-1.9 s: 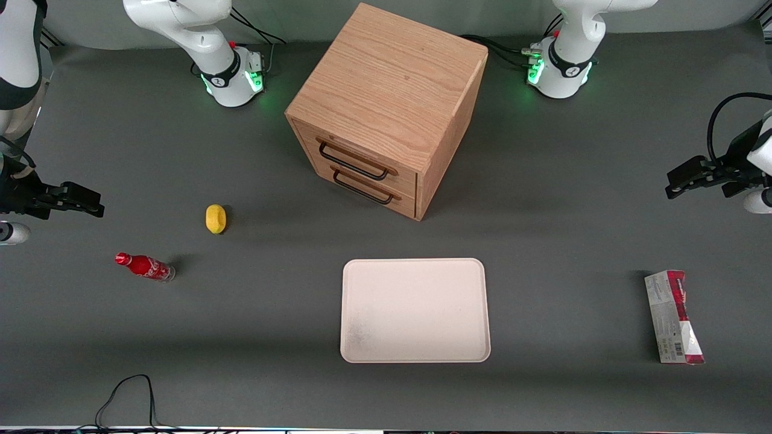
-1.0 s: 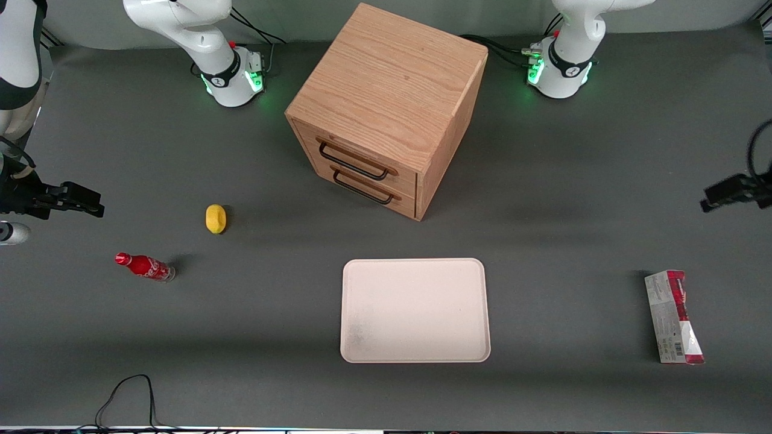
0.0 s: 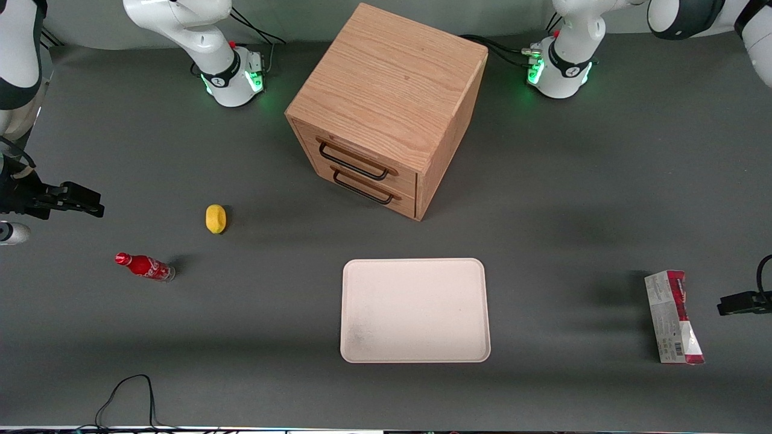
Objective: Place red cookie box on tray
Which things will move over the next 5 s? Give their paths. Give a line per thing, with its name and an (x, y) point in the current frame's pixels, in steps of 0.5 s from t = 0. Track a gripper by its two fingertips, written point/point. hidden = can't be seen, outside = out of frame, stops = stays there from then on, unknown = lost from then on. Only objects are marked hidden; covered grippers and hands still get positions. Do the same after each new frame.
red and white cookie box: (673, 317) (673, 317) (673, 317) (673, 317) (672, 315) (703, 276) (752, 217) (765, 190) (660, 214) (543, 223) (510, 242)
gripper: (721, 310)/(770, 310) (699, 311)/(742, 312) (669, 319)/(708, 319) (662, 322)/(695, 322) (673, 321)/(676, 321) (701, 306)/(702, 306) outside outside (669, 222)/(670, 222) (535, 231)/(536, 231) (501, 231)/(503, 231)

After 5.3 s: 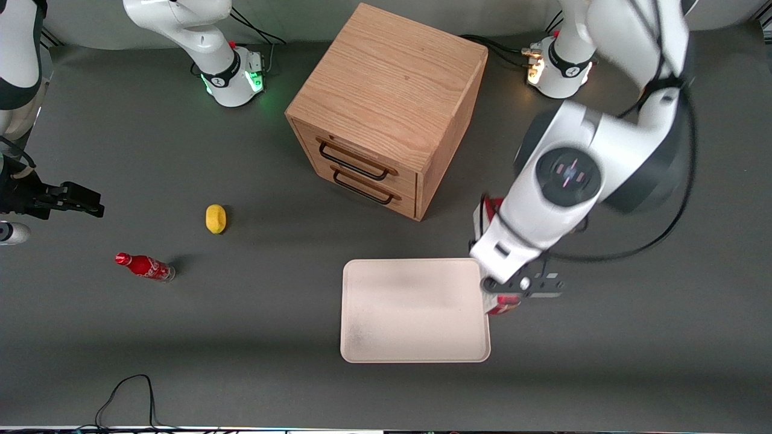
red and white cookie box: (497, 257) (484, 286) (476, 302) stops
gripper: (496, 258)/(497, 258) (475, 300)/(477, 300) (476, 307)/(477, 307) (474, 306)/(476, 306) (468, 302)/(491, 302) (494, 251)/(540, 247) (555, 190)/(610, 181) (663, 196)/(719, 193) (679, 200)/(734, 199) (674, 184)/(729, 183) (665, 177)/(716, 176)

